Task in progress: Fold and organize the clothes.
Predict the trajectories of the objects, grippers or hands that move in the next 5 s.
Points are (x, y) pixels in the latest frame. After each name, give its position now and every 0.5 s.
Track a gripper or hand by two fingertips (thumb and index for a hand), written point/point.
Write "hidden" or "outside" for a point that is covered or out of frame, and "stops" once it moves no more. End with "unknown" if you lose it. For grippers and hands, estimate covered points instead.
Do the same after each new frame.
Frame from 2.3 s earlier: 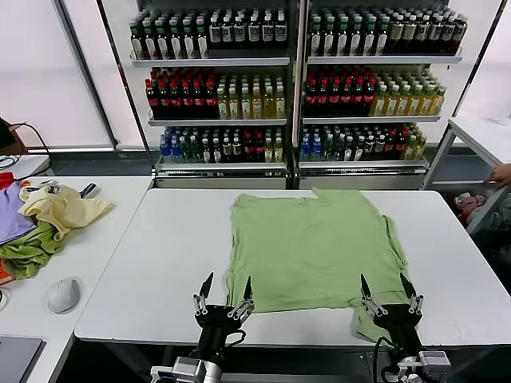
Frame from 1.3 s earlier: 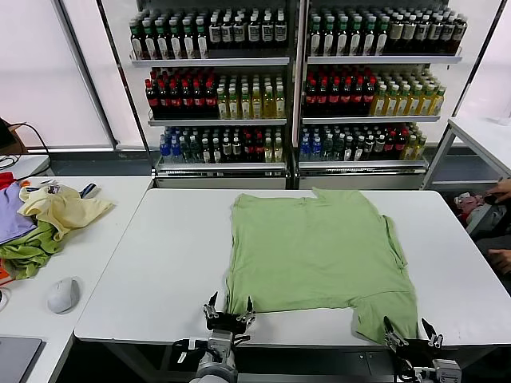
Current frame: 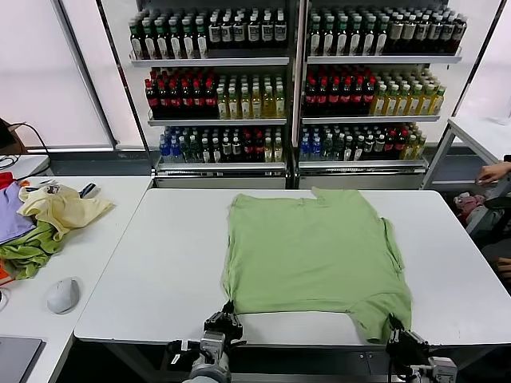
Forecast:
light green shirt: (316, 258) (314, 246) (313, 234) (312, 232) (311, 231) (311, 231) (311, 232) (310, 233) (306, 238) (291, 256) (280, 270)
human hand on the left: (481, 179)/(477, 182) (487, 185)/(482, 190) (492, 191)/(488, 197) stops
human hand on the right: (498, 260)/(498, 269) (499, 255)/(500, 262) (499, 251)/(503, 256) outside outside outside outside outside outside outside outside
robot's left gripper: (229, 303)/(230, 303) (229, 281)/(231, 282) (234, 261)/(236, 261) (239, 249)/(240, 249) (234, 247)/(240, 249) (216, 251)/(239, 256) (218, 254)/(243, 259) (229, 256)/(238, 258) (228, 263)/(230, 263) (207, 282)/(209, 283) (177, 297)/(186, 299)
robot's right gripper: (395, 310)/(392, 310) (396, 275)/(393, 275) (400, 241)/(398, 241) (389, 233)/(386, 233) (379, 235)/(371, 236) (404, 239)/(376, 241) (404, 256)/(377, 255) (389, 265)/(380, 265) (382, 275)/(379, 275) (364, 295)/(361, 296) (367, 298)/(353, 301)

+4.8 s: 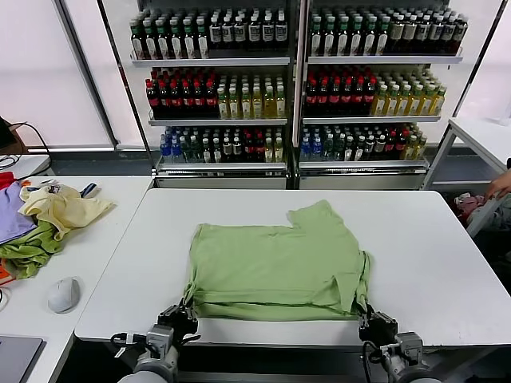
light green shirt: (281, 269) (279, 271) (279, 271) (279, 271) (279, 270) (279, 270) (277, 269) (276, 268) (276, 276) (277, 284) (277, 285)
human hand on the left: (491, 191)/(485, 197) (490, 188)/(485, 194) (486, 159)/(478, 164) (479, 150)/(469, 155) (493, 142)/(467, 163) (492, 147)/(467, 172) (491, 153)/(481, 162) (502, 155)/(497, 161) (496, 163)/(492, 168) (488, 155)/(484, 159) (488, 155)/(482, 161)
robot's left gripper: (189, 296)/(192, 297) (166, 290)/(188, 294) (173, 255)/(204, 260) (185, 231)/(213, 234) (187, 227)/(213, 229) (195, 233)/(210, 234) (203, 237)/(205, 237) (198, 231)/(200, 231) (198, 239)/(200, 239) (199, 261)/(201, 262) (186, 261)/(204, 264)
robot's right gripper: (363, 303)/(357, 304) (378, 279)/(351, 283) (369, 238)/(338, 241) (353, 215)/(326, 217) (343, 210)/(318, 212) (335, 215)/(318, 217) (327, 218)/(325, 218) (333, 210)/(330, 210) (341, 224)/(338, 224) (348, 249)/(346, 249) (357, 258)/(337, 259)

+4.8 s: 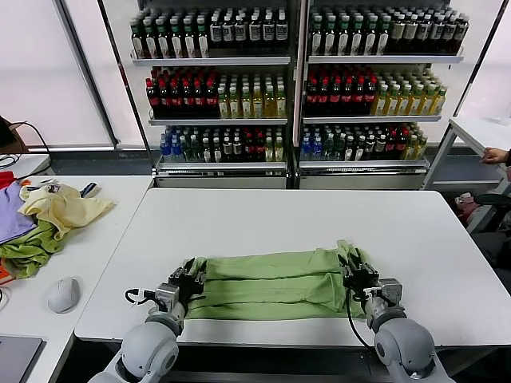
light green shirt: (277, 285) (277, 285) (276, 284) (262, 281) (230, 277) (239, 275) (253, 273) (260, 274) stops
human hand on the right: outside outside (494, 238)/(494, 244) (492, 238)/(491, 245) (491, 237)/(492, 244) outside outside outside outside (501, 184)/(493, 191) (504, 187)/(496, 195)
robot's left gripper: (193, 262)/(205, 265) (174, 270)/(203, 272) (175, 281)/(201, 280) (181, 281)/(189, 281) (145, 262)/(147, 261) (161, 238)/(163, 238) (215, 238)/(217, 238) (256, 248)/(259, 247) (276, 256)/(295, 255) (223, 259)/(251, 255) (194, 269)/(223, 267)
robot's right gripper: (353, 256)/(340, 257) (362, 261)/(332, 264) (362, 260)/(332, 263) (362, 258)/(331, 261) (361, 254)/(331, 258) (361, 252)/(330, 256) (363, 250)/(332, 254) (363, 251)/(333, 255) (363, 251)/(332, 255) stops

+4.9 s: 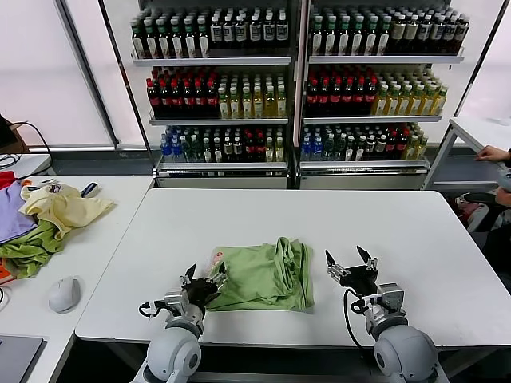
light green shirt: (261, 276) (261, 276) (244, 274) (226, 272) (157, 254) (206, 252) (248, 252) (267, 255) (266, 255) (268, 253) (284, 248)
human hand on the left: (482, 153)/(474, 159) (482, 153)/(475, 160) outside outside (485, 159)/(480, 165) (494, 161)/(489, 166) (503, 163)/(500, 168) (509, 166)/(507, 170) stops
human hand on the right: (504, 187)/(496, 195) outside outside (477, 151)/(463, 170) outside outside outside outside outside outside outside
robot's left gripper: (195, 267)/(224, 263) (206, 274)/(223, 273) (215, 271)/(217, 271) (191, 264)/(193, 263) (127, 228)/(129, 227) (206, 233)/(208, 232) (286, 231)/(289, 231) (299, 227)/(320, 231) (242, 224)/(273, 226) (215, 240)/(247, 242) (210, 246)/(243, 249)
robot's right gripper: (360, 249)/(329, 254) (360, 250)/(329, 254) (359, 249)/(328, 253) (360, 248)/(328, 252) (360, 246)/(328, 250) (366, 245)/(333, 248) (375, 240)/(342, 243) (370, 236)/(338, 238) (340, 246)/(311, 247) (317, 251)/(297, 252) (315, 245)/(311, 245)

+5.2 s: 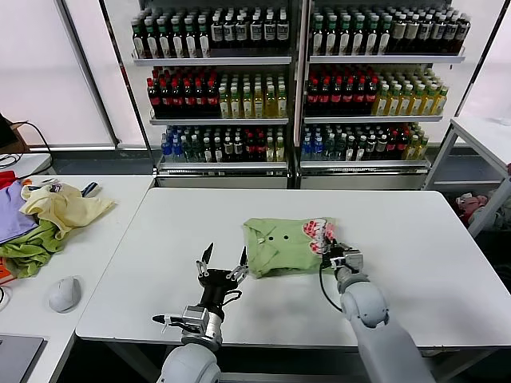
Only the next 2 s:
light green shirt: (290, 246) (310, 242) stops
robot's right gripper: (325, 240)/(322, 241) (357, 227)/(347, 229) (387, 224)/(358, 228) (392, 238)/(358, 241) (395, 248)/(358, 251)

